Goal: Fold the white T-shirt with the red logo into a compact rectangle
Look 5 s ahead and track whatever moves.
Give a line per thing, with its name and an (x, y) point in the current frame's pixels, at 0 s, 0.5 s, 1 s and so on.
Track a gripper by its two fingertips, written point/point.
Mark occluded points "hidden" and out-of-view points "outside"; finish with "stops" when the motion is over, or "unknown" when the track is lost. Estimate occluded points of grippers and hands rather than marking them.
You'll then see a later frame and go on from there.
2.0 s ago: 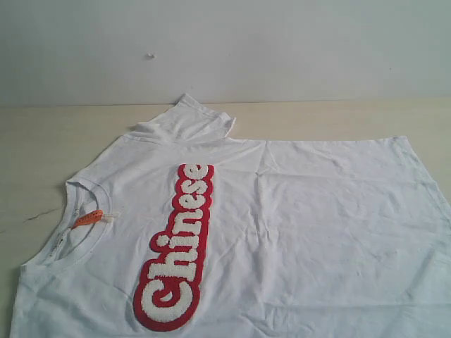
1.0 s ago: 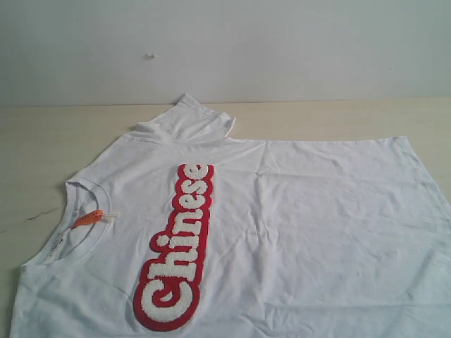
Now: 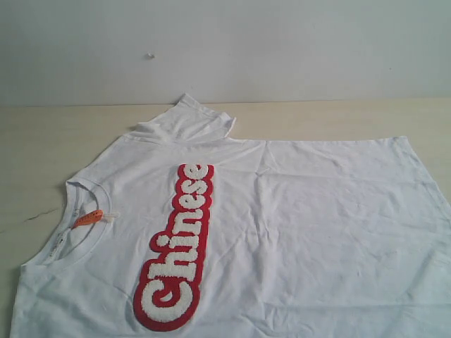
robot's left gripper: outside outside outside (81, 142)/(81, 143) (68, 203)/(68, 204) (83, 185)/(61, 255) (100, 191)/(68, 266) (86, 186)/(57, 244) (95, 201)/(66, 255) (107, 206)/(81, 255) (106, 206)/(80, 255)
robot's right gripper: outside outside outside (441, 95)/(441, 94) outside outside outside outside/(437, 199) (443, 261)/(421, 201) (444, 267)/(420, 209) (440, 278)/(417, 225)

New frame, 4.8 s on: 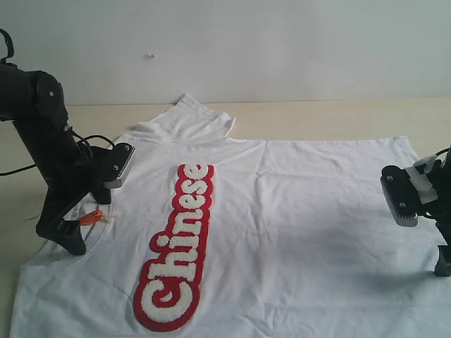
white T-shirt with red logo: (243, 236) (245, 237) (245, 237) (244, 237) (244, 237) (245, 236) (244, 234) (220, 203) (195, 157) (191, 136) (192, 169)
robot's left gripper: (107, 206)/(81, 255) (106, 206)/(80, 255) (102, 219)/(96, 232) (102, 213)/(90, 242) (82, 216)/(61, 267) (84, 217)/(68, 269) (82, 233)/(81, 236) (43, 153)/(43, 156) outside outside outside
robot's right gripper: (440, 275)/(416, 218) (431, 263)/(423, 244) (421, 247)/(421, 246) (420, 245)/(420, 244) (420, 244)/(420, 243) (418, 243)/(418, 242) (418, 241)/(418, 240) (425, 163)/(425, 162) outside outside outside

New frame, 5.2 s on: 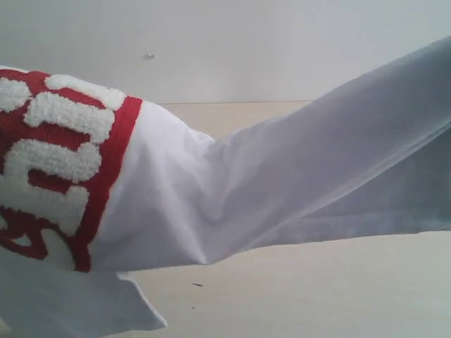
white T-shirt with red logo: (194, 194) (204, 230) (201, 224) (205, 234) stops
robot's left gripper: outside outside outside (28, 144)/(50, 176) (15, 121)/(51, 163) outside/(35, 146) (29, 188)/(78, 186) (42, 271)/(91, 256) (56, 303)/(101, 274) (17, 316)/(66, 279) (0, 336)/(49, 302)
robot's right gripper: outside outside (428, 177)/(428, 175) (394, 177)/(397, 169) (382, 187)/(397, 148) (385, 195)/(401, 161) (379, 208)/(379, 208) (368, 245)/(368, 245) (384, 258)/(384, 258) (384, 235)/(384, 235) (390, 181)/(390, 181)

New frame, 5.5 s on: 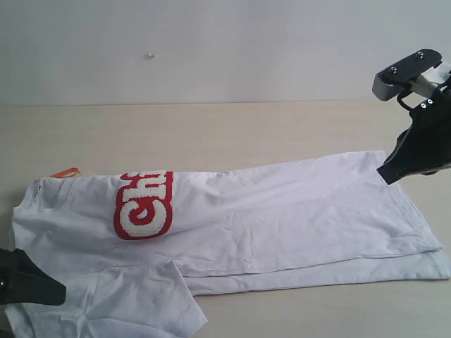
white T-shirt with red logo: (206, 234) (206, 234) (206, 234) (206, 234) (206, 234) (207, 234) (208, 234) (211, 233) (215, 229) stops
robot's left gripper: outside/(64, 297) outside/(66, 316) outside/(76, 301) outside/(76, 310) outside/(76, 304) outside (53, 332)/(54, 331) (69, 257)/(70, 256) (65, 225)/(76, 184) (25, 277)/(40, 252) (32, 288)/(56, 262)

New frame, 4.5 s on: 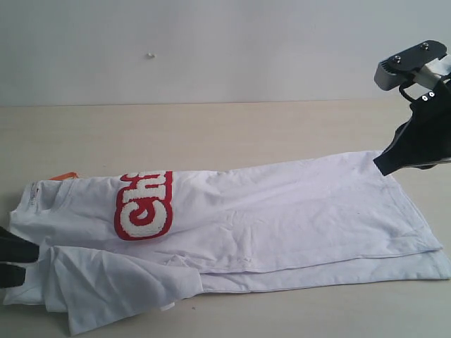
white T-shirt with red logo: (214, 230) (214, 230) (215, 231) (219, 228) (224, 225) (228, 219) stops
robot's left gripper: (25, 277)/(40, 252) (32, 288)/(56, 262) (80, 303)/(100, 283) (112, 261)/(113, 259) (120, 232)/(125, 205) (117, 186)/(119, 172) (115, 171)/(115, 131) (110, 198)/(116, 164) (105, 222)/(106, 221) (113, 243)/(113, 241) (133, 171)/(133, 168)
robot's right gripper: (385, 162)/(385, 162) (384, 162)/(384, 162) (384, 162)/(384, 162) (384, 163)/(384, 162) (384, 163)/(384, 163) (384, 164)/(384, 164) (384, 164)/(384, 164) (384, 164)/(384, 164) (383, 164)/(383, 164) (381, 166)/(381, 166) (377, 179)/(377, 178)

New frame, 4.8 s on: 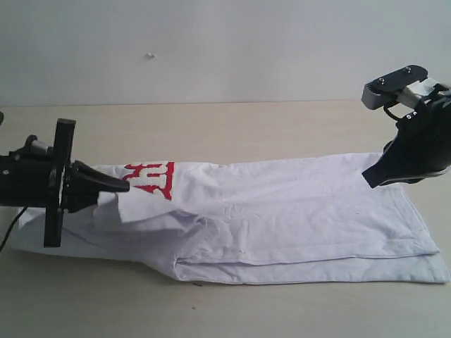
white T-shirt with red logo: (228, 218) (227, 215) (226, 213) (226, 213) (226, 213) (226, 213) (227, 214) (228, 215) (224, 208) (236, 206) (249, 219)
robot's left gripper: (131, 191)/(131, 189) (134, 186)/(137, 140) (111, 145)/(112, 120) (72, 155)/(77, 135) outside/(9, 171) (7, 223)/(35, 197) (56, 235)/(77, 210) (74, 245)/(79, 242) outside/(4, 162) (189, 135)/(193, 131) (271, 204)/(298, 194)
robot's right gripper: (377, 179)/(377, 179) (377, 179)/(377, 179) (377, 181)/(377, 181) (377, 184)/(377, 184) (377, 184)/(377, 184) (377, 184)/(377, 184) (376, 184)/(376, 184) (376, 184)/(376, 184) (374, 181)/(374, 181) (368, 176)/(369, 176) (368, 175)/(369, 175)

